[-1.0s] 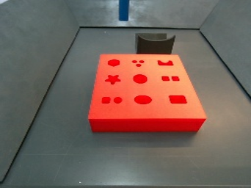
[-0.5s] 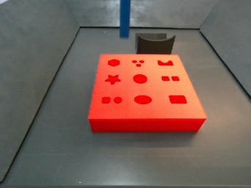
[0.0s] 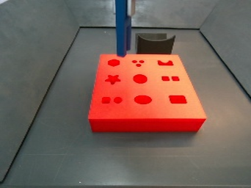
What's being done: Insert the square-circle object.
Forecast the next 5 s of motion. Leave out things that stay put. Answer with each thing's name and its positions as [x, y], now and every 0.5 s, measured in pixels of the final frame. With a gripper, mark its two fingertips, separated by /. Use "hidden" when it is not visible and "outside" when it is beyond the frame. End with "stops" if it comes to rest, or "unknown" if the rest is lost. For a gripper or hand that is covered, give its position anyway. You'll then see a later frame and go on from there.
blue two-pronged peg: [124, 24] [116, 40] [121, 47] [126, 53] [128, 59] [121, 65] [116, 72] [112, 79] [111, 81] [111, 83] hidden
gripper: [134, 15]/[114, 13] [126, 36]/[110, 30] [120, 46]/[110, 37] [119, 51]/[115, 41] [130, 62]/[130, 52] [119, 68]/[121, 55] [114, 75]/[117, 63] [110, 80]/[112, 68] [110, 81]/[111, 69] [110, 85]/[111, 73] [111, 93]/[112, 81]

